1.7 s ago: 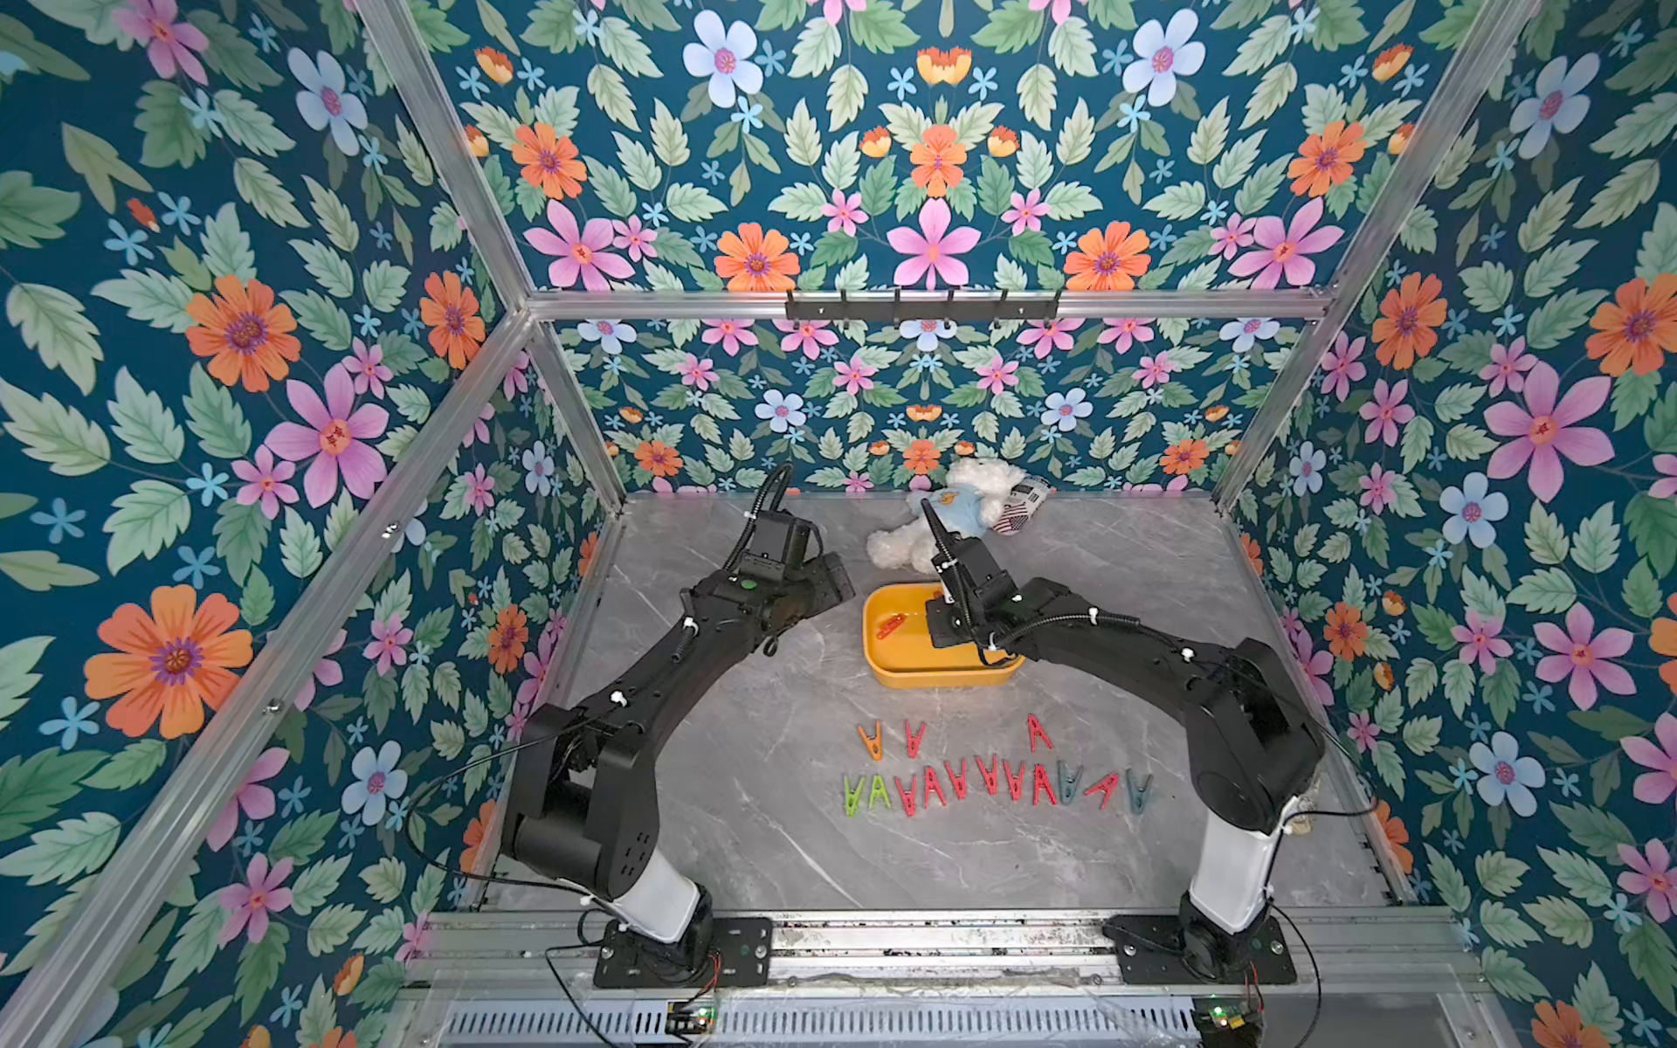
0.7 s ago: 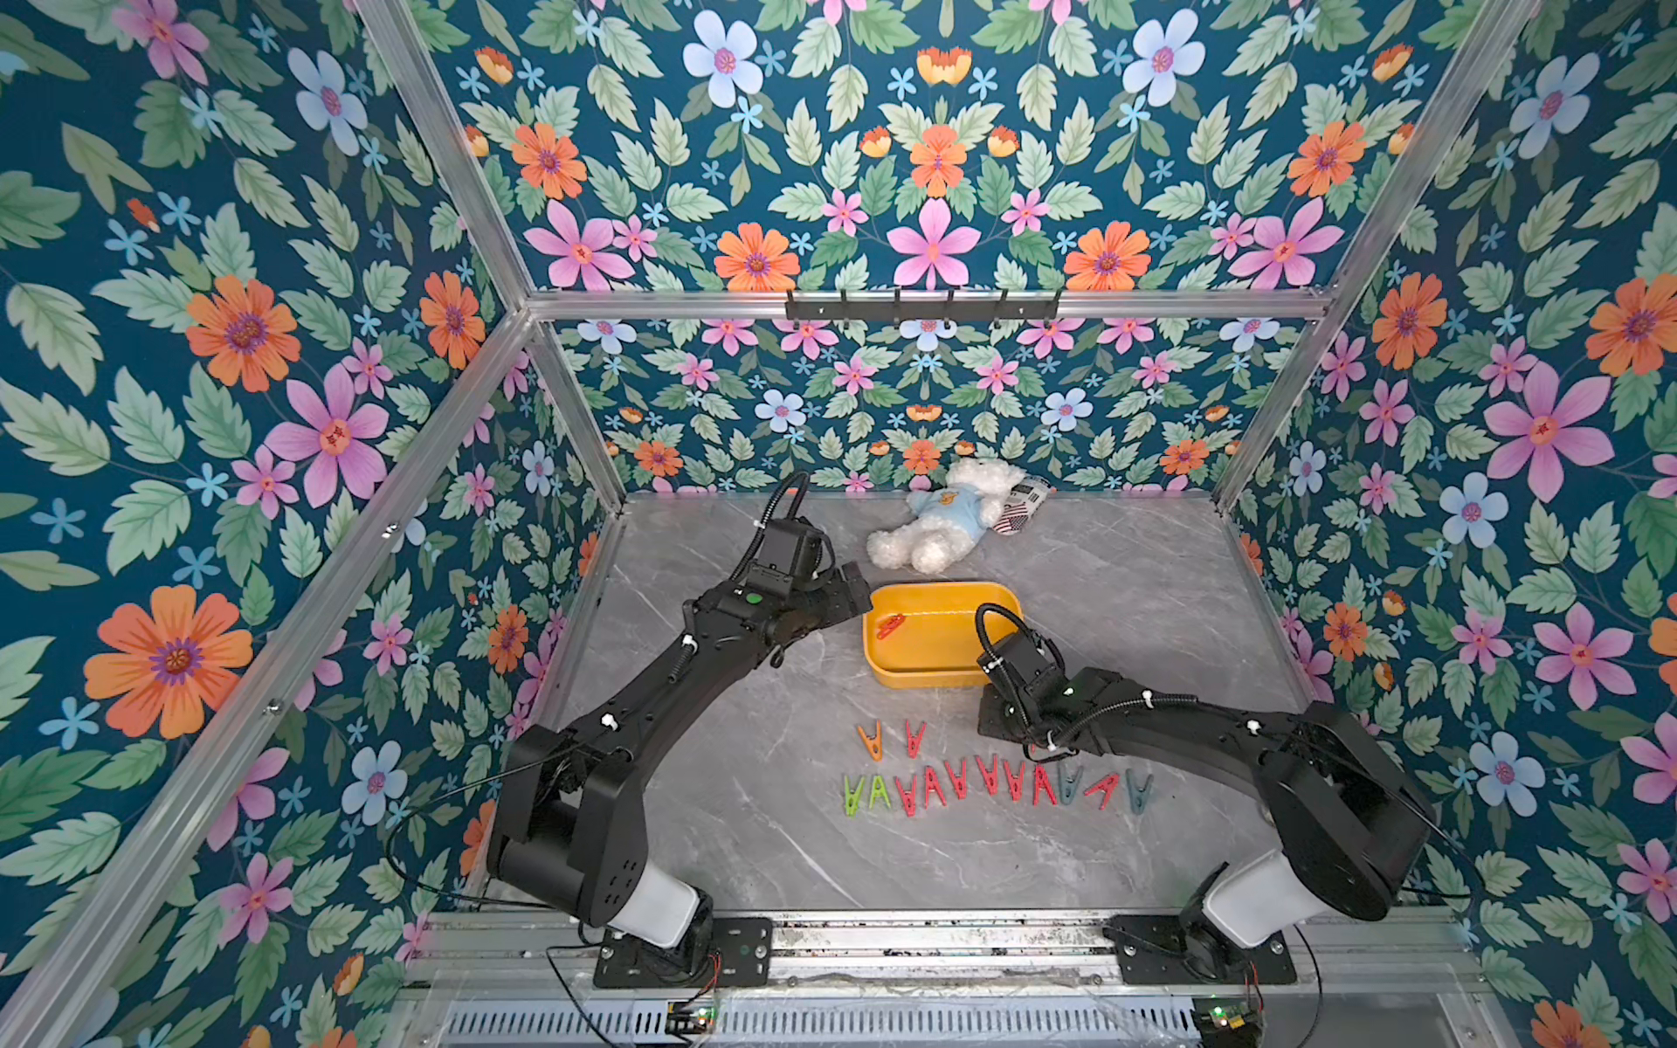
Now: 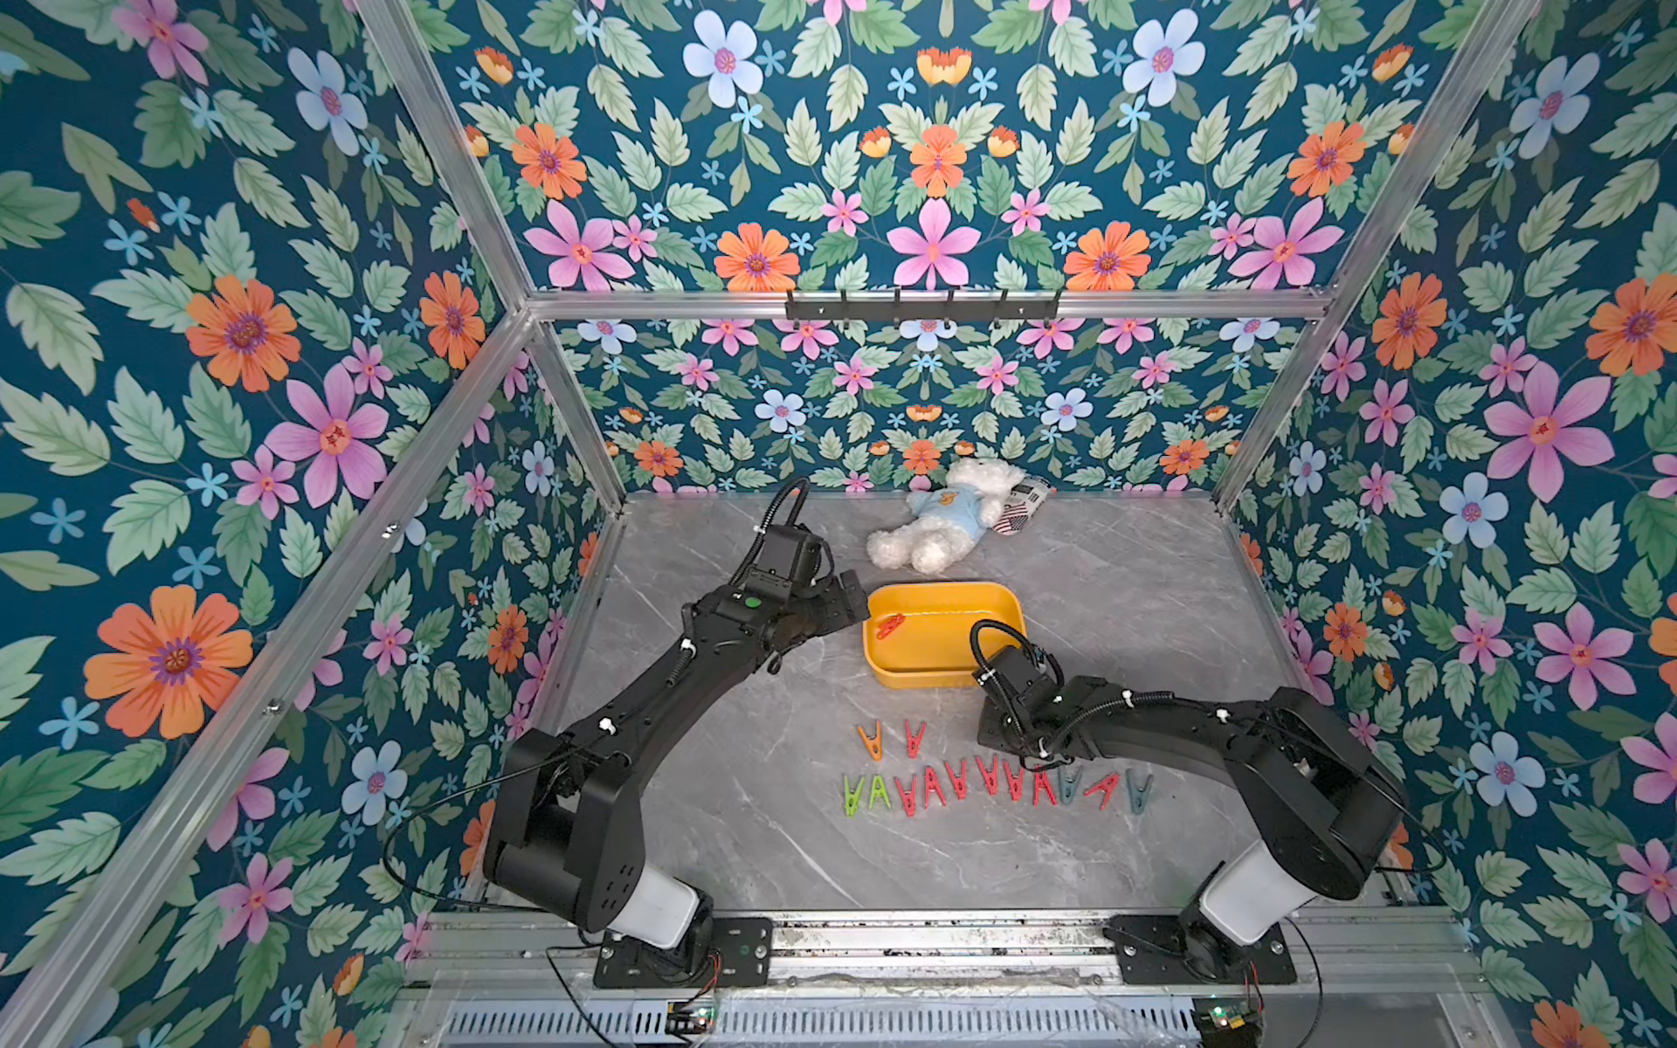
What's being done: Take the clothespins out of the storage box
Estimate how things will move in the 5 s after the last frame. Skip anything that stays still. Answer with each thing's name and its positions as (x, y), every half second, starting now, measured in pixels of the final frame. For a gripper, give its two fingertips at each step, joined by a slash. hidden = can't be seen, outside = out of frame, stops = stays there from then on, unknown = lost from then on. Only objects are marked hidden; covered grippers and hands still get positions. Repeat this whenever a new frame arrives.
robot's left gripper: (808, 620)/(864, 598) (824, 609)/(871, 596) (868, 611)/(897, 611) (879, 608)/(904, 612) (890, 623)/(911, 626) (885, 618)/(905, 622) (889, 629)/(908, 633) (890, 634)/(903, 636) (894, 636)/(898, 637) (905, 622)/(907, 622) (933, 663)/(935, 663)
robot's right gripper: (991, 729)/(993, 730) (979, 701)/(1004, 705) (969, 658)/(1025, 663) (976, 652)/(1035, 660) (980, 654)/(1038, 661) (978, 658)/(1037, 665) (979, 658)/(1037, 667) (974, 657)/(1032, 665) (974, 657)/(1031, 666) (981, 662)/(1038, 671) (1001, 683)/(1054, 690)

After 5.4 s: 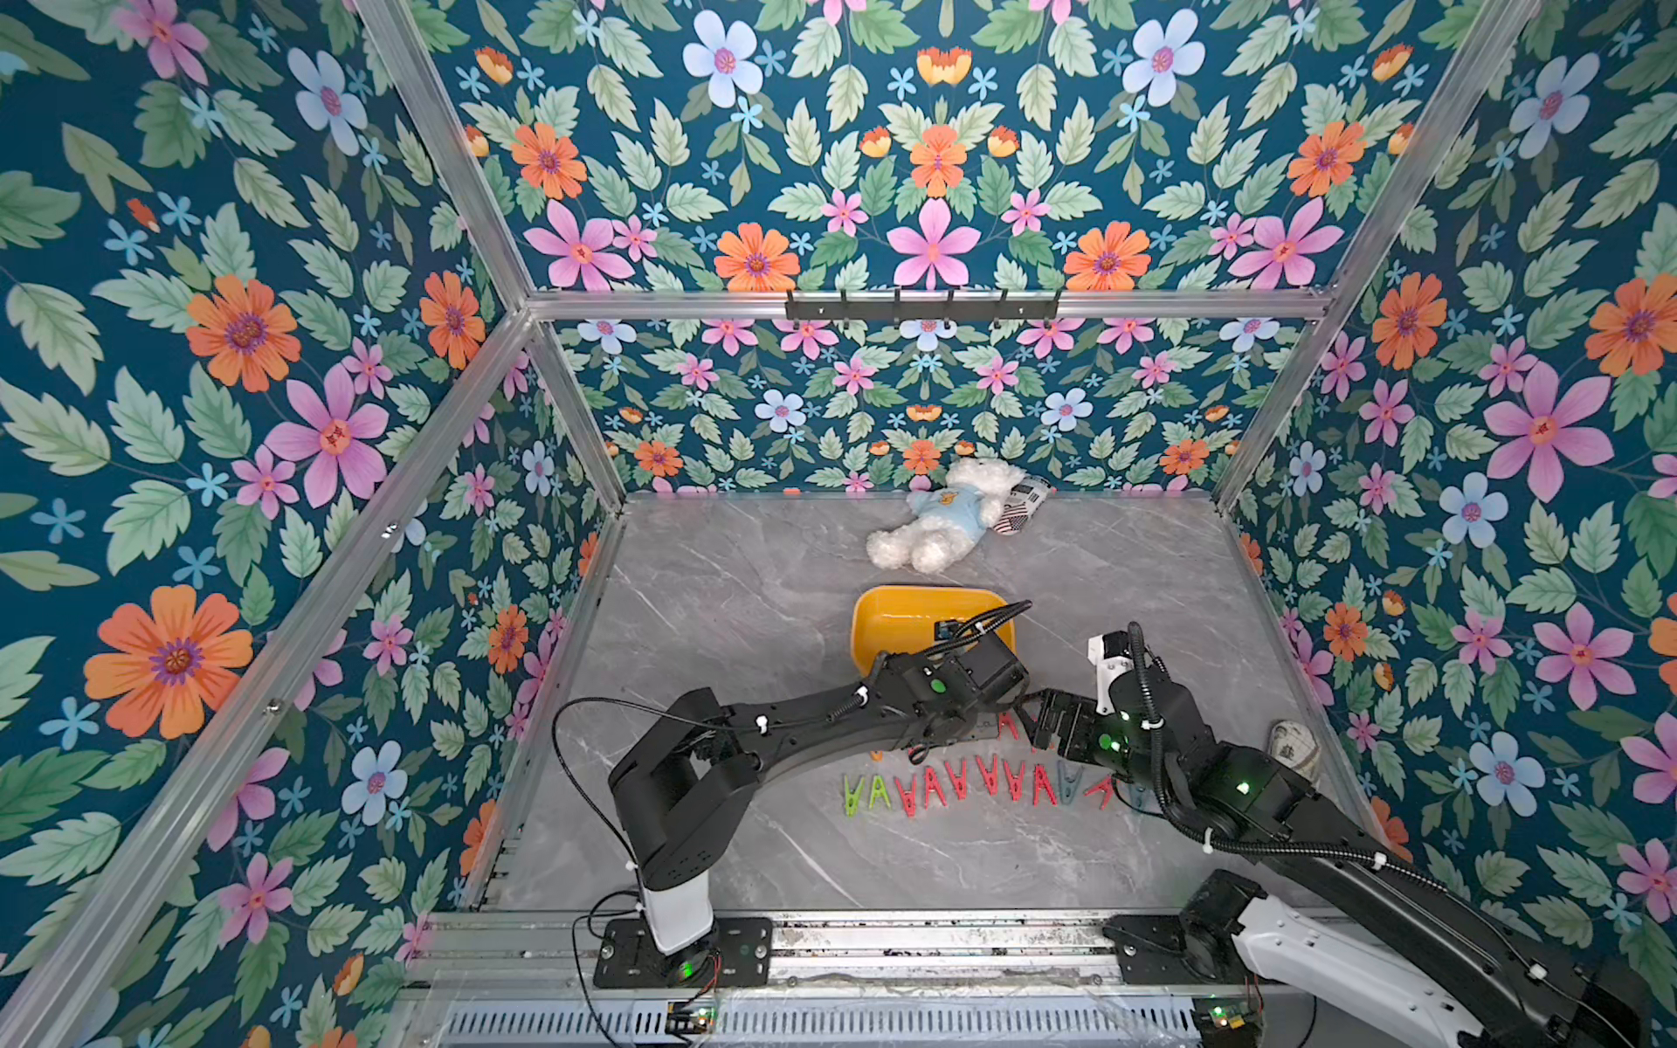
robot's left gripper: (962, 715)/(965, 715) (968, 733)/(970, 733) (958, 738)/(967, 737) (948, 710)/(982, 705) (865, 659)/(930, 647) (832, 635)/(870, 633) (846, 634)/(859, 634) (860, 631)/(864, 630) (874, 662)/(877, 660) (866, 642)/(869, 640) (859, 648)/(862, 648)
robot's right gripper: (1015, 702)/(1067, 706) (1029, 716)/(1081, 720) (1029, 716)/(1082, 722) (1028, 706)/(1083, 712) (1002, 684)/(1056, 690) (984, 666)/(1037, 673) (977, 659)/(1031, 669) (978, 656)/(1031, 667) (985, 653)/(1036, 665) stops

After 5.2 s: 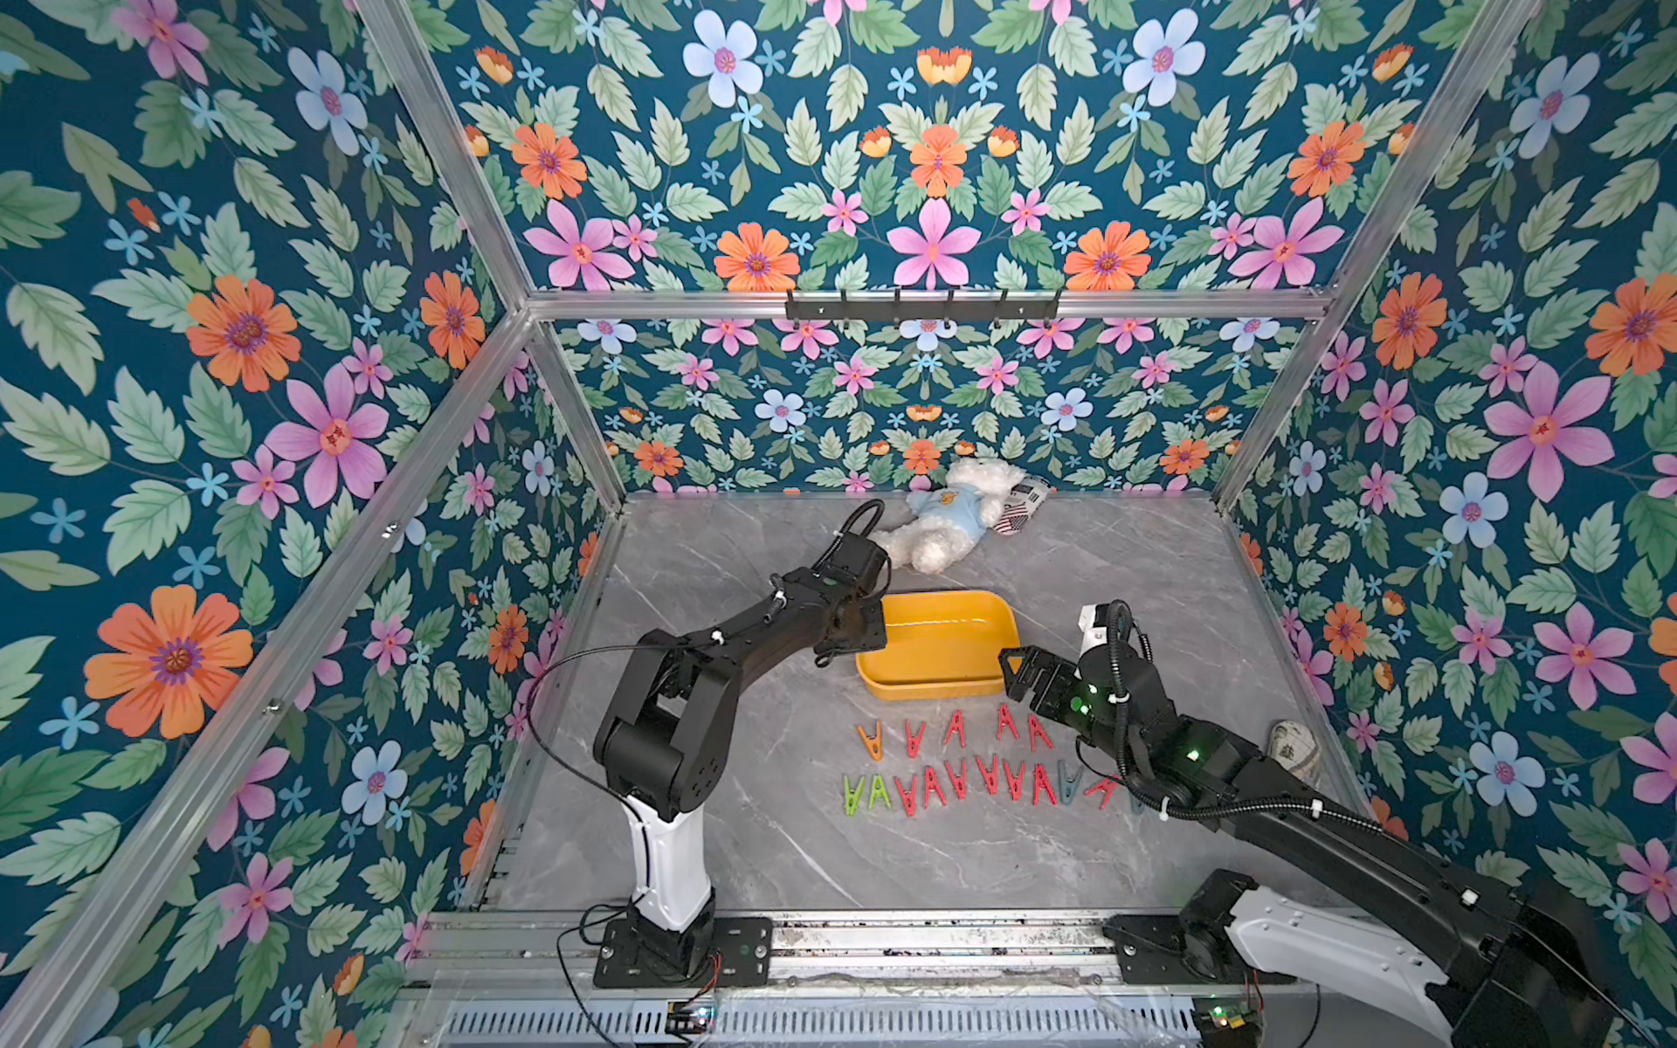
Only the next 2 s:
robot's left gripper: (847, 641)/(875, 637) (784, 592)/(849, 580) (648, 640)/(712, 616) (651, 657)/(713, 639) (655, 649)/(719, 636)
robot's right gripper: (1001, 653)/(1052, 668) (1075, 626)/(1133, 648) (1147, 612)/(1213, 637) (1161, 631)/(1228, 652) (1157, 635)/(1223, 651)

